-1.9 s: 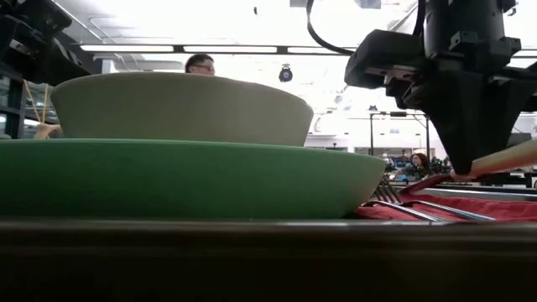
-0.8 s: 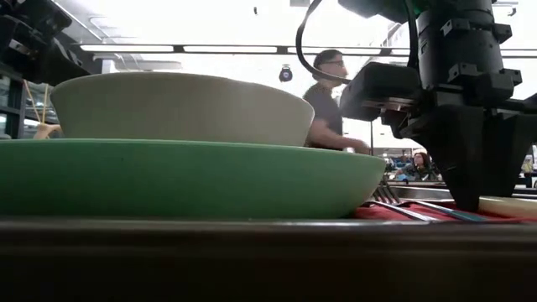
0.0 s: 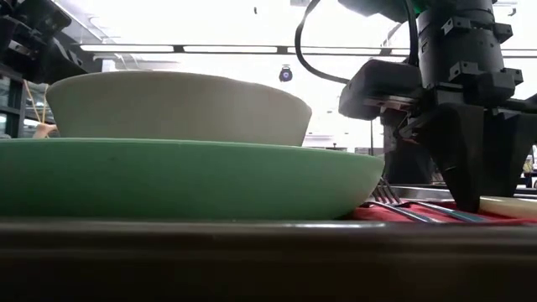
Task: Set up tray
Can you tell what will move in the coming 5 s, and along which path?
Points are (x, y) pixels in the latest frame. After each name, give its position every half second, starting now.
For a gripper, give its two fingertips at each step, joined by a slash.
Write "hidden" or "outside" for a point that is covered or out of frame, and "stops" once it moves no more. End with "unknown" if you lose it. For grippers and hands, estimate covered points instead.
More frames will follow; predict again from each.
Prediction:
robot's left gripper: (104, 85)/(102, 84) (105, 85)/(102, 84) (105, 85)/(102, 84) (105, 83)/(103, 81) (105, 83)/(103, 81) (105, 83)/(103, 81) (105, 82)/(103, 81) (105, 82)/(103, 81) (105, 65)/(102, 62) (99, 31)/(93, 28) (97, 27)/(91, 24)
robot's right gripper: (471, 217)/(487, 220) (467, 217)/(486, 220) (460, 214)/(490, 218) (469, 213)/(500, 216) (466, 175)/(495, 179) (441, 135)/(465, 142) (409, 106)/(426, 114) (412, 90)/(426, 97) (397, 40)/(406, 49) (408, 7)/(412, 18) outside/(430, 9)

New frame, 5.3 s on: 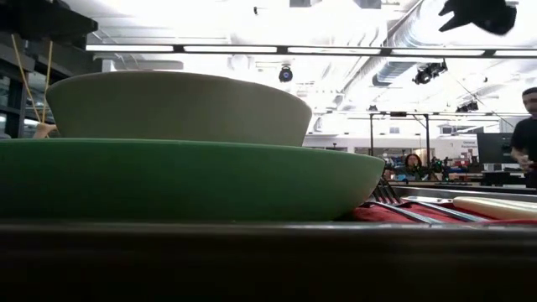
robot's left gripper: (93, 24)/(87, 22) (94, 6)/(87, 3) outside (95, 26)/(88, 24) (95, 27)/(88, 25) (102, 43)/(96, 42) (109, 68)/(104, 69) (108, 80)/(103, 81) (110, 78)/(105, 80) (112, 81)/(107, 82) (115, 83)/(111, 84)
robot's right gripper: (438, 14)/(439, 24) (452, 37)/(450, 51) (461, 35)/(457, 50) (458, 31)/(453, 47) (449, 59)/(443, 75) (438, 67)/(433, 81) (435, 79)/(430, 91) (432, 84)/(427, 93) (429, 86)/(425, 94) (424, 88)/(422, 96) (424, 89)/(422, 96)

